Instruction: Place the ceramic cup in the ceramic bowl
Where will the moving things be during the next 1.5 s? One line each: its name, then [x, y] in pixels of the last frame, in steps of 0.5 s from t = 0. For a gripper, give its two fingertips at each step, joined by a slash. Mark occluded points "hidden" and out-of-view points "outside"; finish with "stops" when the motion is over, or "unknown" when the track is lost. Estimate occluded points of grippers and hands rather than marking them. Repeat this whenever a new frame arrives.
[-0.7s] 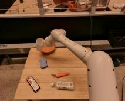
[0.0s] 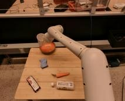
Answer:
white ceramic cup: [41, 40] [44, 42] [46, 44] [47, 45]
robot's right gripper: [43, 44]/[43, 43] [47, 43]/[46, 43] [48, 47]/[47, 45] [51, 51]/[46, 44]

